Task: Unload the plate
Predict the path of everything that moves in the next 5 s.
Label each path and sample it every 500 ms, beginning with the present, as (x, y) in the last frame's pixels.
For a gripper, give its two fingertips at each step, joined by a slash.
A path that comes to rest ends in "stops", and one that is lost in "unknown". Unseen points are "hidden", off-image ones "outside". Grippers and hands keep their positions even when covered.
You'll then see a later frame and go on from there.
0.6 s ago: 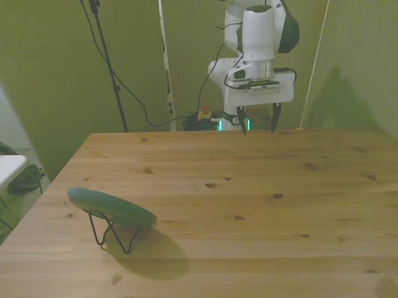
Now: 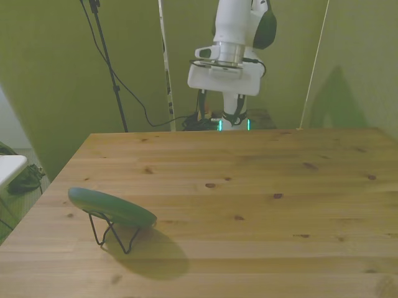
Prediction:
gripper: (206, 121)/(232, 124) (140, 95)/(168, 104) (108, 105)/(137, 115) (68, 122)/(96, 137) (76, 141)/(113, 151) (50, 146)/(89, 155) (35, 166)/(78, 175) (37, 183)/(83, 188) (34, 186)/(82, 186) (33, 183)/(81, 181) (27, 198)/(74, 193)

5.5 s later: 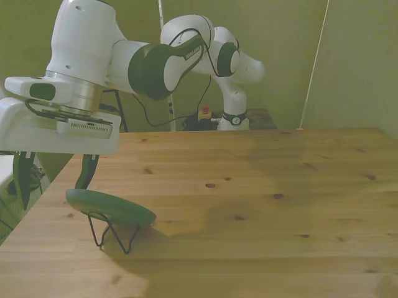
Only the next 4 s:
green plate: (111, 208) (110, 209) (110, 209) (109, 208) (115, 196) (124, 180) (194, 197) (217, 216) (199, 217)
gripper: (29, 205)/(76, 199) (40, 205)/(78, 199) (63, 202)/(77, 200) (72, 197)/(73, 197) (66, 192)/(66, 192) (66, 167)/(66, 167) (144, 180)/(144, 180) (177, 212)/(177, 212) (166, 226)/(166, 226)

